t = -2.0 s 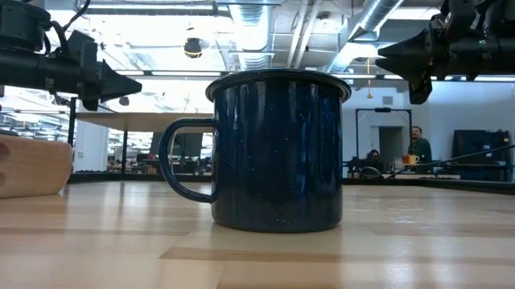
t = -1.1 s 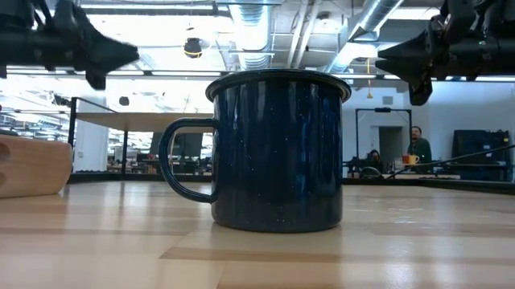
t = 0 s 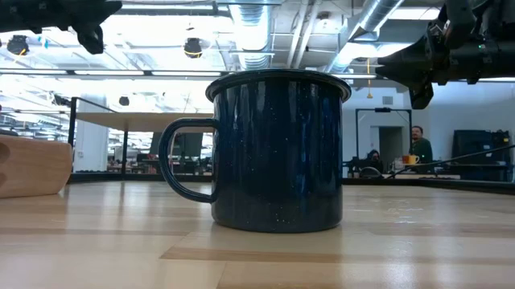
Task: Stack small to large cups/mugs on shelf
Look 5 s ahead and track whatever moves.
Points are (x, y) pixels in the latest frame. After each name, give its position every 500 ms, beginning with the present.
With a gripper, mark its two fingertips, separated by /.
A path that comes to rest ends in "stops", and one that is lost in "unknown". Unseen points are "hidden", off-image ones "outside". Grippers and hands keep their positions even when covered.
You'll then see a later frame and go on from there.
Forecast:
robot's left gripper: (122, 4)/outside outside outside outside outside outside outside (253, 23)/outside (281, 44)/(275, 21) (289, 28)/(277, 20) (285, 29)/(264, 27)
robot's right gripper: (378, 62)/(376, 70) (377, 63)/(375, 71) (376, 64)/(375, 73) (376, 68)/(375, 76) (376, 68)/(375, 76) (376, 68)/(375, 76) (376, 68)/(375, 76) (376, 70)/(375, 78) (376, 71)/(375, 79) (377, 75)/(376, 82) (377, 75)/(376, 83)

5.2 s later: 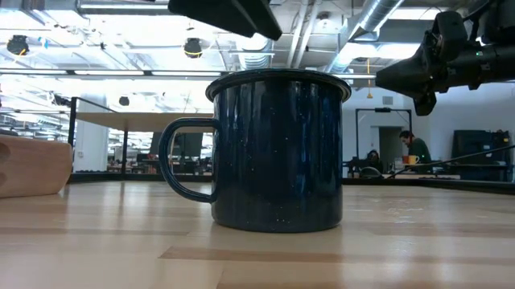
dark blue enamel mug: (270, 151) (270, 151) (270, 151) (270, 151) (270, 151) (270, 151) (269, 151) (268, 151) (266, 153) (264, 149) (258, 91)
robot's left gripper: (276, 36)/(252, 34) (288, 24)/(270, 18) (319, 48)/(297, 47) (333, 82)/(308, 81) (331, 110)/(302, 109) (323, 112)/(304, 112) (322, 132)/(304, 130) (316, 146)/(299, 143) (301, 150)/(299, 149) (288, 158)/(288, 158) (276, 95)/(276, 95)

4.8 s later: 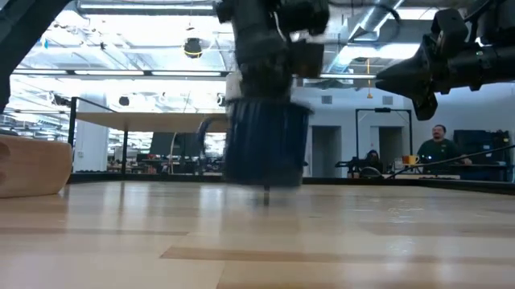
dark blue enamel mug: (262, 143) (245, 60) (215, 40) (202, 49) (194, 69) (192, 86) (190, 92) (193, 95) (192, 96) (185, 96) (185, 96)
robot's left gripper: (276, 143)/(276, 143) (248, 66)/(248, 66) (211, 47)/(211, 47) (201, 53)/(201, 53) (186, 68)/(187, 67) (188, 89)/(188, 89) (188, 90)/(188, 90) (189, 99)/(189, 99) (185, 104)/(186, 104) (180, 106)/(181, 105) (180, 106)/(182, 105)
robot's right gripper: (377, 77)/(376, 86) (378, 82)/(377, 91) (378, 82)/(377, 91) (379, 86)/(378, 95) stops

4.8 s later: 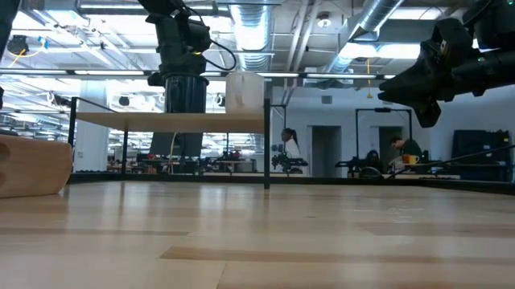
robot's left gripper: (180, 106)/(181, 105) (180, 106)/(182, 105) (180, 106)/(184, 104) (177, 97)/(182, 96) (178, 72)/(183, 69) (172, 19)/(175, 13) (131, 16)/(131, 7) (102, 33)/(101, 22) (66, 69)/(66, 60) (55, 89)/(54, 83) (70, 83)/(68, 77)

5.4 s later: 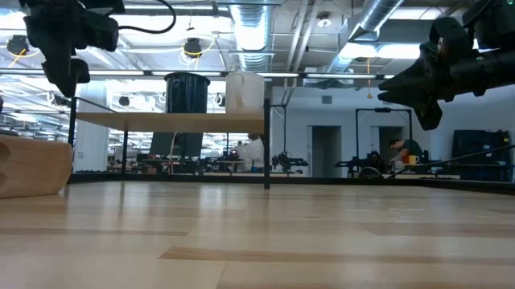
carved wooden cup: (31, 166) (31, 166) (31, 166) (31, 166) (31, 166) (31, 166) (31, 166) (31, 166) (37, 166) (41, 157) (51, 64)
robot's left gripper: (71, 95)/(65, 76) (70, 96)/(67, 75) (60, 104)/(56, 90) (42, 115)/(35, 108) (44, 132)/(37, 129) (36, 151)/(31, 148) (50, 160)/(41, 159) (41, 170)/(34, 169) (40, 170)/(39, 169) (46, 166)/(46, 165) (73, 101)/(72, 99)

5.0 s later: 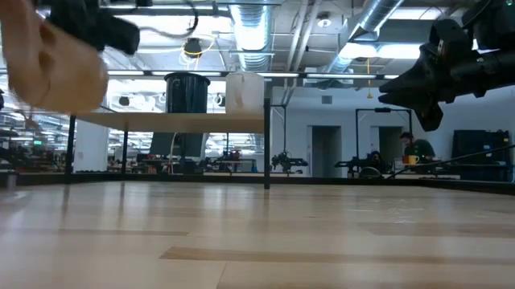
carved wooden cup: (51, 64) (86, 31) (112, 19) (124, 40) (137, 61) (141, 71) (139, 75) (139, 79) (141, 84) (142, 88) (143, 90)
robot's left gripper: (73, 101)/(72, 99) (116, 20)/(115, 17) (124, 40)/(124, 39) (116, 60)/(116, 59) (128, 77)/(128, 77) (147, 74)/(147, 74) (142, 82)/(142, 82) (143, 82)/(143, 82) (146, 92)/(145, 91) (147, 96)/(146, 96) (147, 97)/(146, 96)
robot's right gripper: (380, 90)/(379, 99) (381, 94)/(380, 103) (378, 79)/(377, 88) stops

